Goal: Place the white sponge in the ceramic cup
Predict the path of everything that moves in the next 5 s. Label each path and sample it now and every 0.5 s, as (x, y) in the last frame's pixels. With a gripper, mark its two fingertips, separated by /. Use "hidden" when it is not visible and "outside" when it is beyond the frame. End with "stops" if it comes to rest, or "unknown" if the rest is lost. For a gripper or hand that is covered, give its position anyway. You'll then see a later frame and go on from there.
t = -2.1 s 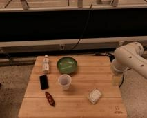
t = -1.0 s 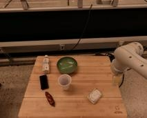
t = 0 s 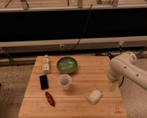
robot's right gripper: (110, 91)/(104, 74) (108, 94)/(100, 78) (105, 97)/(95, 81) (102, 98)/(91, 84) (100, 99)/(89, 86) (100, 100)/(88, 88) (101, 101)/(89, 89) (100, 101)/(88, 90) (100, 102)/(88, 90) (100, 102)/(88, 91) (99, 102)/(88, 91)

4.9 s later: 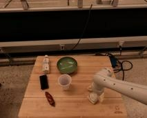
white sponge: (95, 96) (95, 96) (93, 95) (94, 95) (94, 96) (95, 93) (94, 88) (91, 84) (84, 82) (77, 80) (73, 79)
robot's right gripper: (99, 102)/(88, 91) (97, 100)/(90, 93) (94, 97)/(93, 96) (94, 97)/(93, 96) (95, 97)/(94, 96) (96, 95)/(95, 94) (95, 90)/(94, 90) (92, 86)/(91, 85) (85, 84)/(84, 83) (77, 82)/(76, 81) (73, 81)/(72, 81)

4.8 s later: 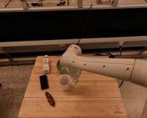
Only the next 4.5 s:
white sponge: (74, 79) (71, 80) (69, 80) (69, 79) (69, 78) (68, 78) stops
robot's right gripper: (76, 81)/(75, 81) (72, 81)/(71, 81) (71, 81)/(70, 80) (74, 81)/(67, 78) (77, 80)/(64, 76) (72, 79)/(67, 77) (71, 78)/(67, 77) (73, 79)/(65, 76) (74, 79)/(63, 76) (76, 79)/(61, 75)

